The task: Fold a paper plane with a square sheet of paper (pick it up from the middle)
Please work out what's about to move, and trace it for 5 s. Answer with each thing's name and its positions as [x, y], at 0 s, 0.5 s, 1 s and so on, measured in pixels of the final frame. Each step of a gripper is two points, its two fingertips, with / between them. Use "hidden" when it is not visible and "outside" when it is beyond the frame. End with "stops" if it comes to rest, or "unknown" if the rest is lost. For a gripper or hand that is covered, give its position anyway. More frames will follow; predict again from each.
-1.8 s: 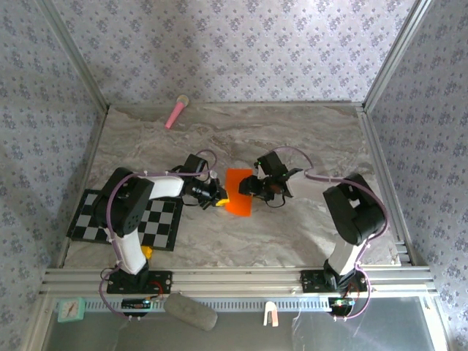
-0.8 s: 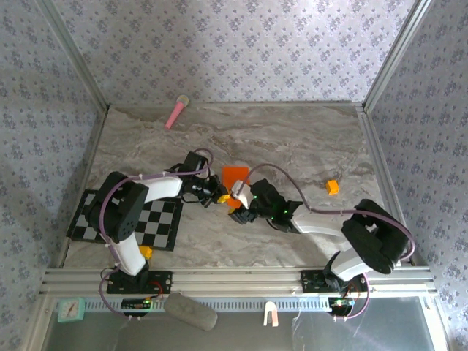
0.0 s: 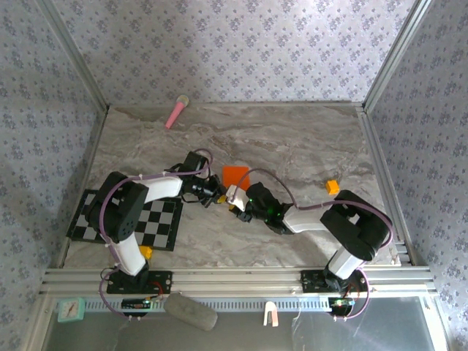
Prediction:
orange sheet of paper: [235, 186] [228, 191] [224, 194] stops
robot's left gripper: [229, 197]/[229, 197] [213, 187]/[219, 180] [220, 190]/[225, 186] [220, 194]/[222, 193] [221, 194]/[223, 193] [222, 194]/[224, 194] [222, 194]/[224, 193] [222, 194]/[225, 192] [215, 189]/[220, 186] [209, 204]/[217, 197] [213, 206]/[220, 200]
robot's right gripper: [231, 204]/[235, 198] [230, 207]/[231, 205] [229, 214]/[229, 214] [231, 213]/[231, 213] [235, 207]/[235, 207] [236, 206]/[236, 206] [236, 207]/[236, 207] [235, 207]/[235, 207] [233, 207]/[233, 207] stops

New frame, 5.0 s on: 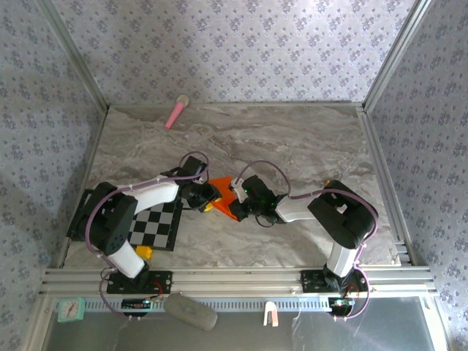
robot's right gripper: [230, 207]/[231, 206] [229, 206]/[230, 206] [228, 206]/[230, 205] [228, 206]/[229, 205] [228, 206]/[229, 205] [227, 205]/[229, 205] [227, 205]/[229, 204] [230, 199]/[237, 197] [223, 211]/[226, 210] [223, 214]/[226, 213] [225, 216]/[228, 215]

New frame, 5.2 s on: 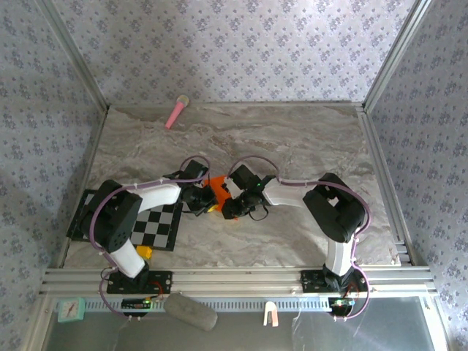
orange sheet of paper: [220, 194] [221, 194] [221, 194] [221, 194] [222, 194] [221, 196] [221, 196] [220, 196] [219, 196] [223, 194] [232, 189]
robot's left gripper: [215, 207]/[216, 206] [215, 207]/[216, 206] [215, 207]/[218, 204] [215, 207]/[220, 203] [217, 206]/[222, 202] [217, 207]/[221, 204] [216, 206]/[221, 203] [223, 206]/[225, 204] [220, 210]/[221, 209] [220, 209]/[221, 209] [233, 199]/[234, 199]
robot's right gripper: [225, 216]/[228, 215] [227, 213]/[230, 212] [229, 216]/[232, 216] [229, 218]/[232, 217] [229, 218]/[232, 218] [231, 220]/[234, 220] [232, 222]/[235, 221] [232, 221]/[235, 221] [231, 218]/[234, 219] [229, 211]/[231, 211] [247, 197]/[250, 198]

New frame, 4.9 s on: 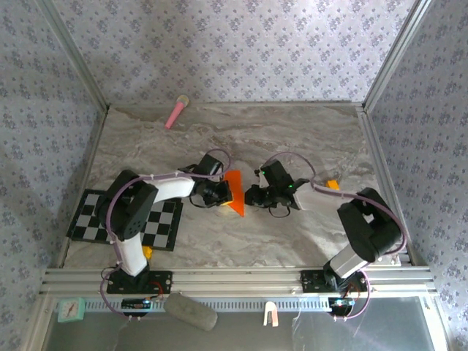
robot's left gripper: [230, 201]/[231, 201] [234, 199]/[235, 199] [232, 201]/[233, 200] [231, 199]/[233, 198] [230, 200]/[231, 199] [218, 198]/[221, 197] [205, 195]/[208, 193] [227, 189]/[229, 188] [224, 190]/[225, 190] stops
robot's right gripper: [245, 201]/[248, 201] [241, 201]/[243, 202] [240, 202]/[242, 202] [238, 205]/[240, 205] [238, 205]/[240, 205] [237, 204]/[238, 205] [237, 204]/[238, 204] [238, 203]/[240, 203] [238, 200]/[240, 201] [234, 201]/[234, 201] [236, 204]/[236, 204]

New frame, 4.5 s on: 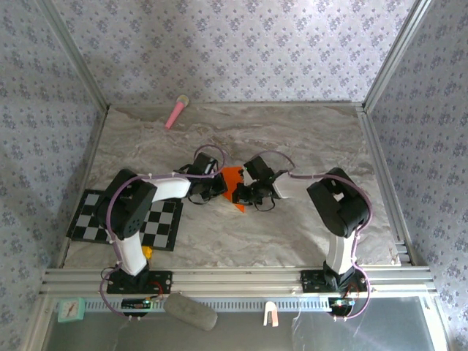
orange sheet of paper: [232, 186] [232, 186] [233, 186] [232, 186] [230, 186] [230, 185] [230, 185] [230, 184] [228, 186] [222, 188] [221, 188]
robot's left gripper: [225, 190]/[225, 190] [225, 190]/[225, 190] [225, 190]/[225, 190] [223, 191]/[225, 190] [211, 185]/[219, 179] [215, 193]/[223, 187] [220, 190]/[226, 185] [223, 186]/[224, 184] [222, 188]/[222, 188] [218, 190]/[218, 190] [218, 190]/[218, 190]
robot's right gripper: [234, 201]/[234, 201] [236, 204]/[236, 204] [242, 212]/[242, 212] [247, 209]/[249, 209] [238, 197]/[242, 196] [240, 196]/[244, 196] [241, 196]/[244, 196] [240, 195]/[245, 195] [239, 193]/[248, 191] [232, 205]/[240, 201] [229, 204]/[238, 199]

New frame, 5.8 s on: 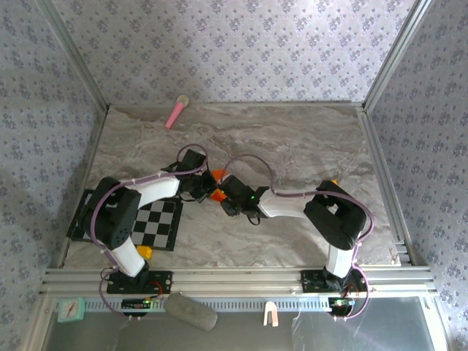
robot's left gripper: [216, 190]/[217, 189] [214, 190]/[216, 188] [201, 182]/[206, 175] [210, 192]/[216, 184] [214, 195]/[221, 190] [216, 194]/[223, 188] stops

